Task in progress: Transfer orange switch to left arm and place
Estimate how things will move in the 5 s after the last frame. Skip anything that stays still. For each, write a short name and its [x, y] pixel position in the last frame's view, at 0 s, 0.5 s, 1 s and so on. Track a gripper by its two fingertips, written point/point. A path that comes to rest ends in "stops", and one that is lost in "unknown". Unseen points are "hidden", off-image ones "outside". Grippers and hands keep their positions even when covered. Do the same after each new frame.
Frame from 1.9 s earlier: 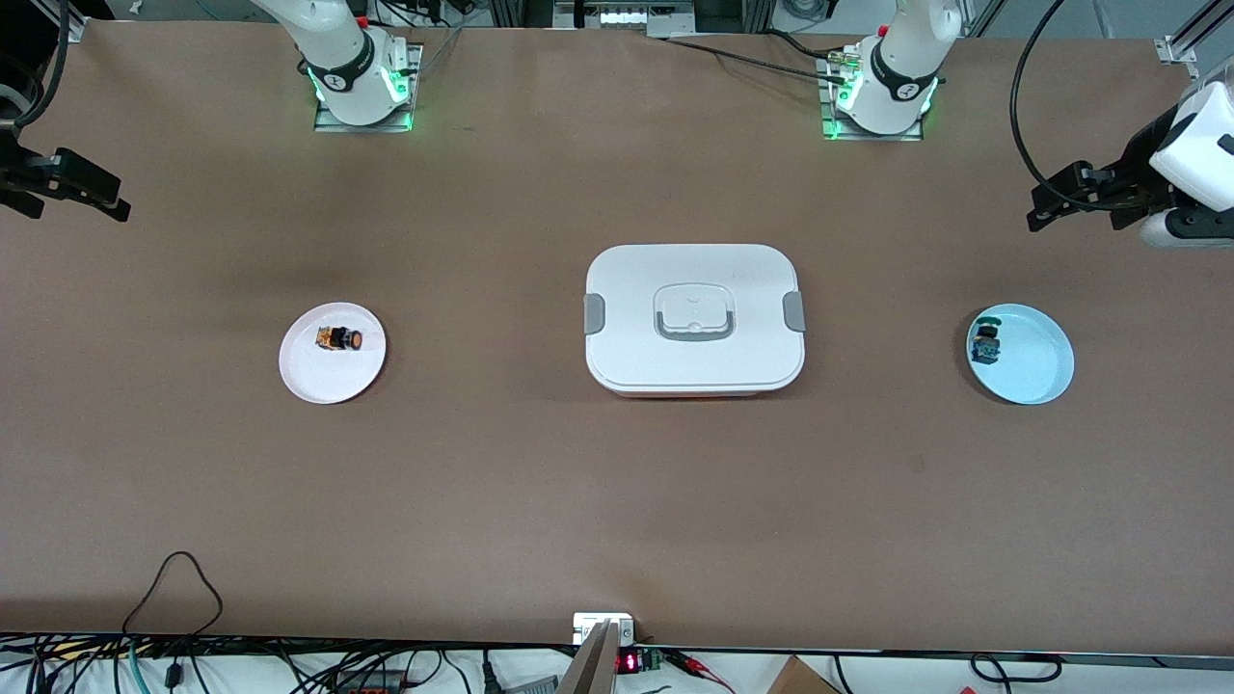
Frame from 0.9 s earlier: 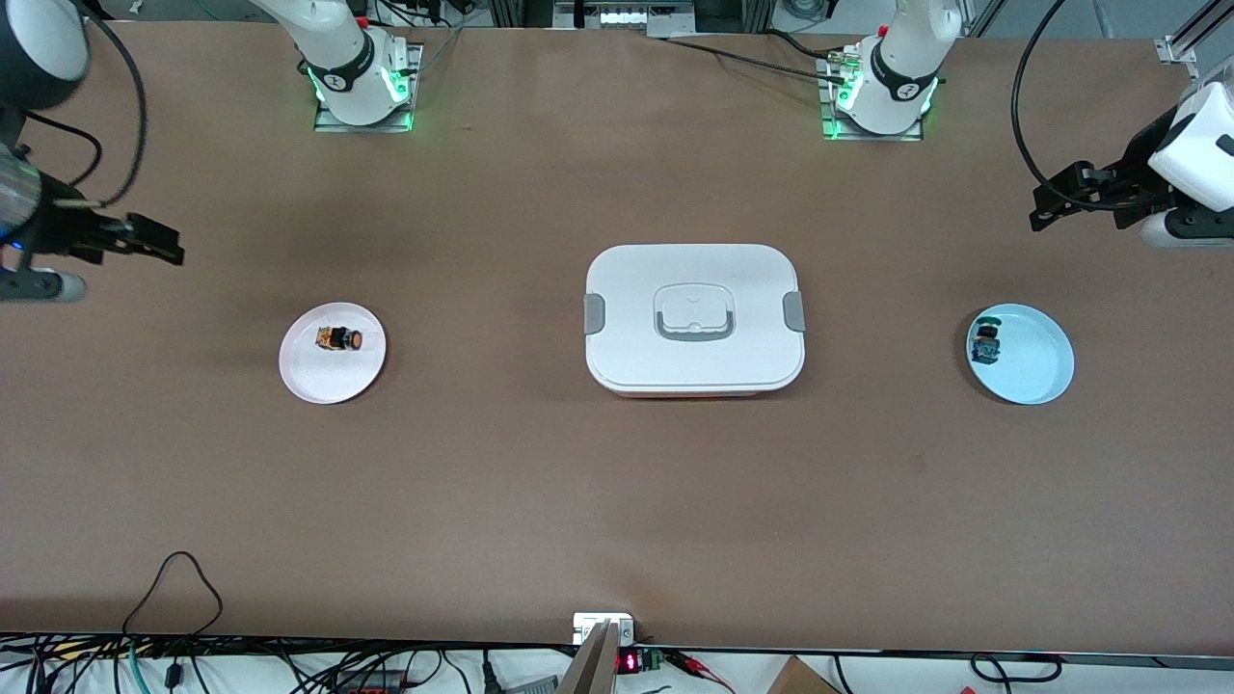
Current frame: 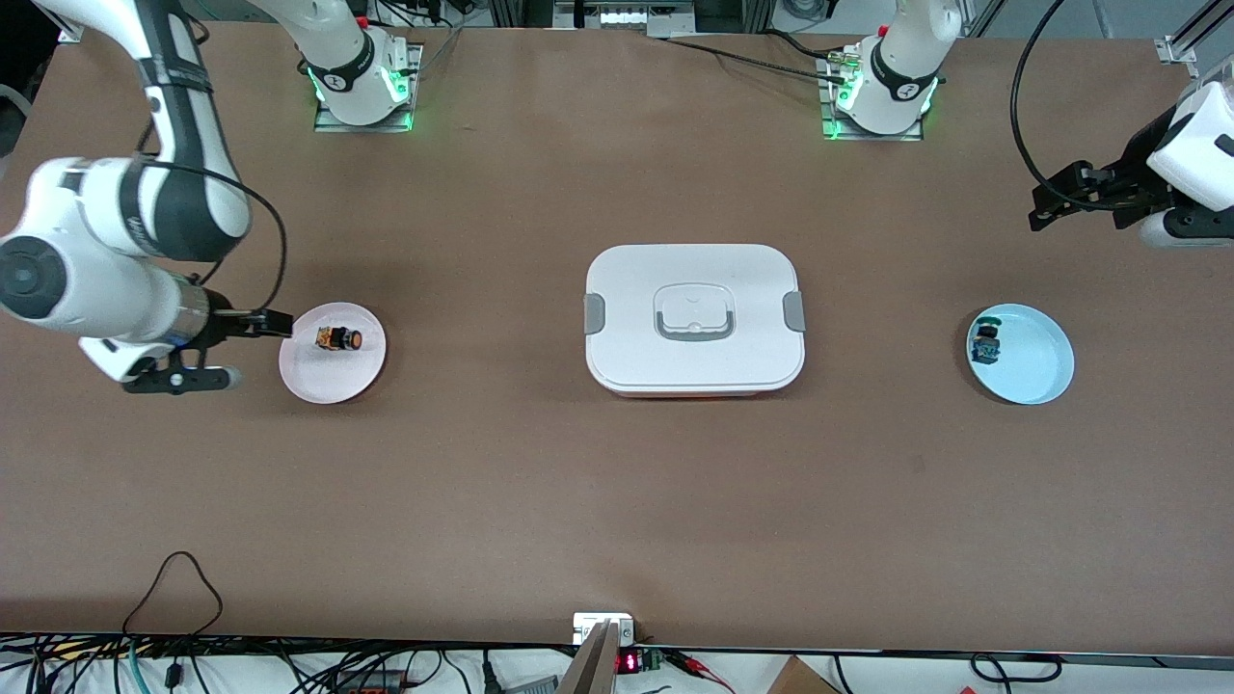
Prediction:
orange and black switch: [339, 339] [339, 339] [339, 339] [339, 339] [339, 339] [331, 339] [295, 333] [279, 327] [286, 315] [417, 267] [535, 224]
robot's left gripper: [1034, 224]/[1112, 223] [1025, 222]/[1103, 222] [1020, 221]/[1098, 221] [1018, 212]/[1094, 212] [1017, 214]/[1094, 213] [1017, 214]/[1094, 213] [1017, 213]/[1093, 213] [979, 210]/[1051, 214] [856, 197]/[899, 214] [740, 197]/[762, 219] [662, 211]/[671, 224]
robot's right gripper: [223, 334]/[283, 332] [280, 337]/[332, 336] [293, 336]/[343, 335] [312, 336]/[360, 336] [327, 333]/[363, 333] [318, 337]/[355, 336] [279, 335]/[322, 330] [247, 329]/[294, 318] [275, 332]/[316, 300] [446, 293]/[456, 233] [573, 248]/[567, 184]

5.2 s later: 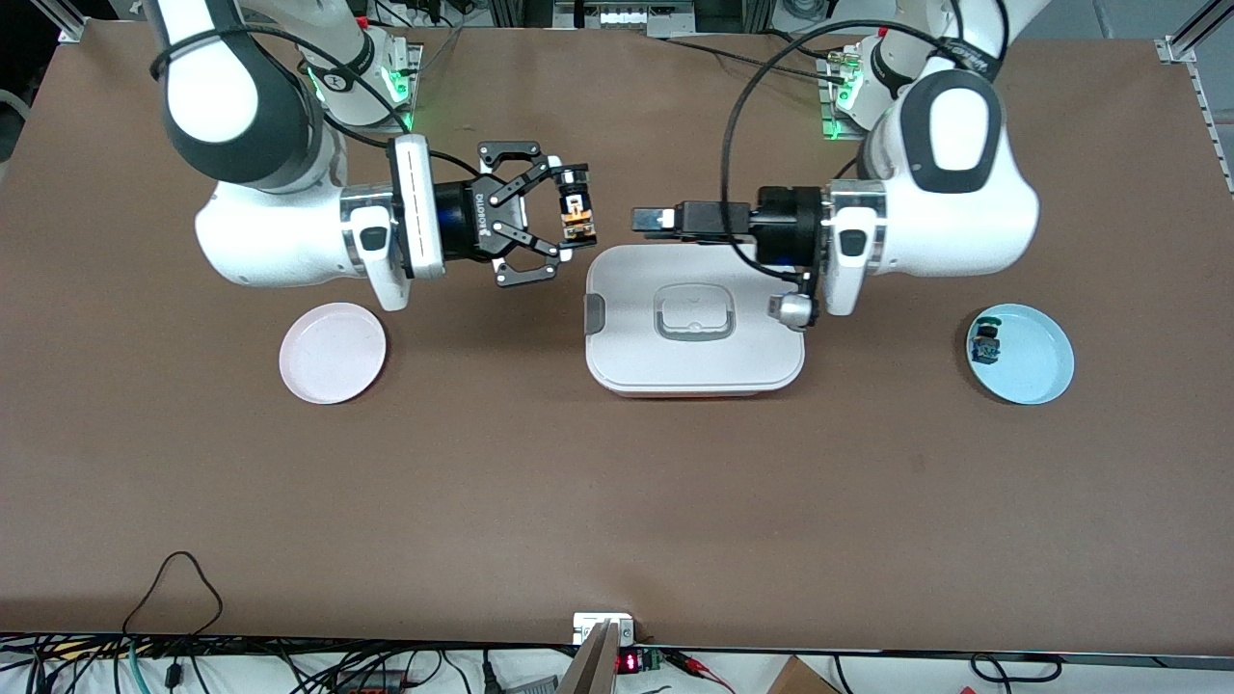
orange and black switch: [575, 210] [603, 213] [616, 214] [619, 216] [674, 243] [741, 282] hidden hidden hidden hidden hidden
robot's left gripper: [634, 219]/[644, 228] [592, 208]/[606, 217] [587, 213]/[594, 217] [588, 212]/[594, 218] [622, 240]/[624, 242] [683, 280]/[685, 281] [787, 319]/[791, 321] [918, 326]/[924, 327] [992, 328]/[999, 329] [1030, 345]/[1034, 348] [1033, 358]/[1035, 363]
robot's right gripper: [598, 238]/[589, 173] [625, 242]/[618, 178] [637, 243]/[632, 179] [639, 243]/[634, 179] [627, 254]/[621, 169] [592, 259]/[588, 171] [454, 305]/[463, 218] [358, 321]/[375, 247] [319, 299]/[356, 263] [207, 266]/[271, 256] [59, 258]/[133, 262]

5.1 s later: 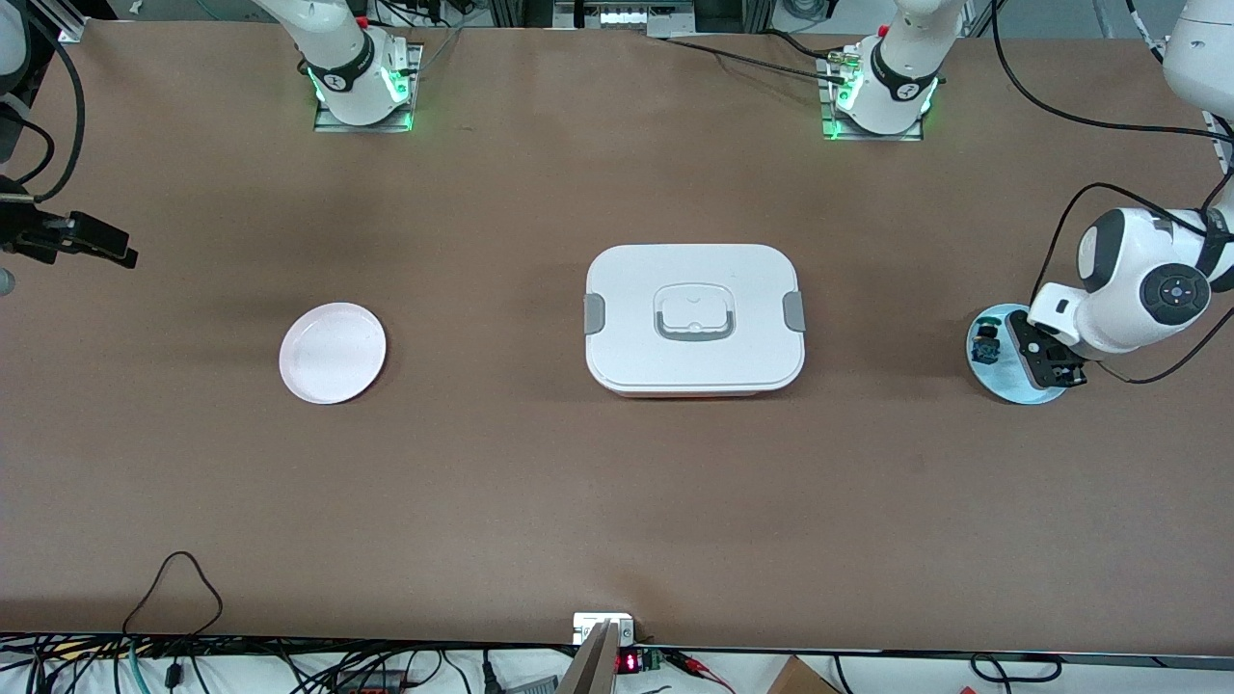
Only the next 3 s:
robot's left gripper: [1033, 354]/[1036, 362] [1030, 337]/[1044, 377] [1038, 337]/[1055, 387] [1045, 291]/[1075, 341] [1018, 274]/[1077, 303] [1016, 294]/[1091, 316] [1035, 279]/[1115, 284]
robot's right gripper: [57, 257]/[131, 261] [87, 264]/[160, 268] [61, 252]/[136, 256] [57, 246]/[134, 249] stops

